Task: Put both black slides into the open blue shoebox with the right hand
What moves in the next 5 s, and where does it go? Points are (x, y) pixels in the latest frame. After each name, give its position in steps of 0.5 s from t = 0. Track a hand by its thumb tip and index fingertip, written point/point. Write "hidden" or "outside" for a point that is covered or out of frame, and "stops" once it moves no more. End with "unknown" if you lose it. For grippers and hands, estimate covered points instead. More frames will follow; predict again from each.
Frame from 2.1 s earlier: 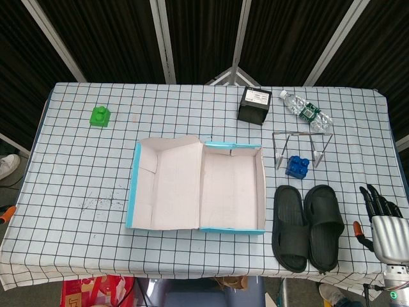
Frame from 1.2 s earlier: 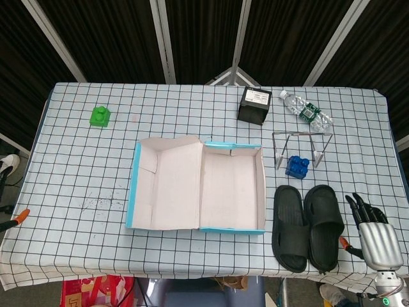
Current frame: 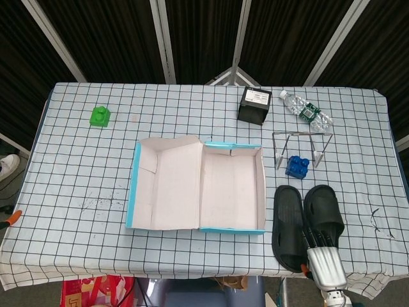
black slide sandal: (290, 229) (290, 229) (290, 229) (289, 232) (290, 231) (289, 230) (287, 228) (294, 219) (291, 193) (255, 178) (227, 173)
right robot hand: (303, 265)/(303, 229) (298, 261)/(296, 223) (297, 259)/(289, 222) (298, 265)/(281, 225) (295, 260)/(278, 221) (293, 258)/(278, 220) (290, 256)/(276, 221) (296, 248)/(284, 211) (292, 224)/(284, 184) (256, 204)/(254, 162) (229, 195)/(229, 154)

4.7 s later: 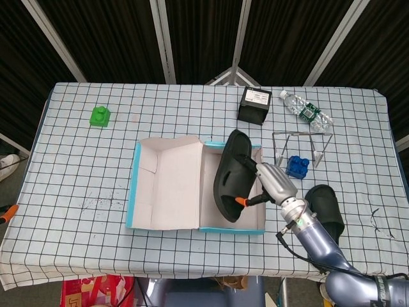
black slide sandal: (235, 177) (221, 171) (218, 181) (215, 185) (215, 185) (217, 187) (217, 187) (219, 186) (220, 187) stops
right robot hand: (236, 199)/(236, 157) (224, 193)/(224, 152) (220, 201)/(222, 162) (217, 203)/(219, 165) (217, 201)/(219, 166) (218, 203)/(220, 169) (219, 206)/(221, 172) (219, 209)/(222, 176) (220, 212)/(223, 180) (220, 214)/(223, 181) (221, 216)/(223, 183)

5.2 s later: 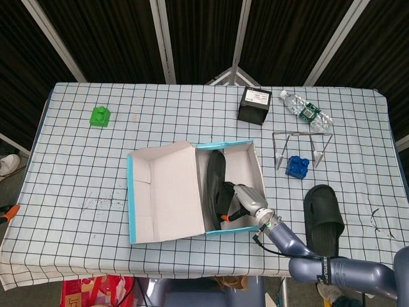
black slide sandal: (219, 190) (220, 181) (222, 180) (220, 180) (217, 181) stops
right robot hand: (222, 217)/(223, 184) (225, 205)/(227, 174) (225, 204)/(228, 172) (224, 204)/(227, 169) (232, 200)/(237, 159) (268, 191)/(274, 148) (316, 204)/(319, 163) (337, 218)/(332, 178) (338, 221)/(330, 183) (334, 222)/(327, 186) (332, 223)/(325, 188)

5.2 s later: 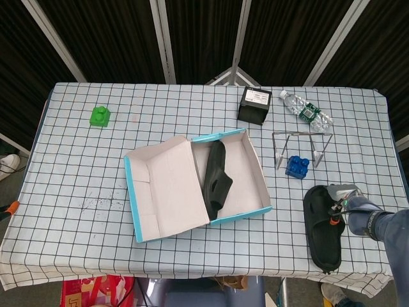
black slide sandal: (324, 228) (323, 228) (323, 230) (323, 229) (321, 228) (318, 221) (302, 207) (274, 190) (243, 179) (231, 168) (232, 164)
right robot hand: (331, 223)/(325, 189) (334, 224)/(327, 190) (332, 224)/(324, 191) (330, 222)/(323, 189) (328, 219)/(322, 188) (327, 213)/(321, 182) (312, 200)/(308, 168) (285, 185)/(283, 152) (255, 176)/(251, 141) (243, 167)/(238, 133) (243, 164)/(238, 131)

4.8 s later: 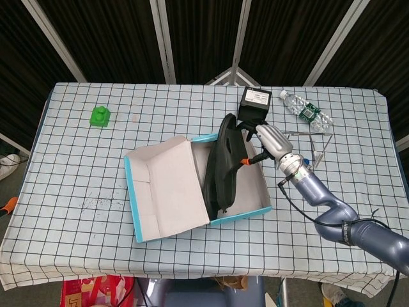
black slide sandal: (217, 181) (217, 181) (217, 182) (218, 184) (218, 186) (219, 187) (220, 191) (220, 190) (221, 185) (224, 183) (228, 185)
black slide sandal: (230, 161) (234, 168) (231, 173) (228, 175) (226, 178) (231, 182) (234, 185) (234, 185) (237, 180) (240, 179) (246, 181)
open blue shoebox: (195, 184) (195, 184) (195, 185) (193, 187) (192, 189) (194, 190) (198, 193) (199, 194) (201, 188) (203, 186) (209, 186)
right robot hand: (242, 161)/(237, 128) (244, 167)/(239, 134) (242, 172)/(235, 139) (237, 173)/(231, 141) (234, 175)/(229, 145) (241, 180)/(233, 151) (244, 184)/(234, 157) (244, 183)/(234, 156) (246, 177)/(239, 149) (249, 175)/(242, 145) (253, 177)/(243, 145)

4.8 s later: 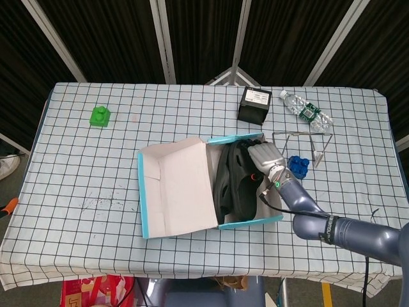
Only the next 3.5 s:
black slide sandal: (228, 184) (229, 186) (243, 180) (241, 189) (238, 195) stops
black slide sandal: (245, 180) (247, 184) (263, 177) (260, 185) (254, 189) (259, 190) stops
open blue shoebox: (208, 185) (210, 186) (226, 180) (224, 189) (219, 199) stops
right robot hand: (252, 177)/(242, 145) (255, 178)/(245, 147) (268, 171)/(260, 139) (267, 185)/(259, 151) (262, 194)/(252, 157) (273, 191)/(265, 153) (277, 178)/(270, 156) (325, 217)/(321, 188)

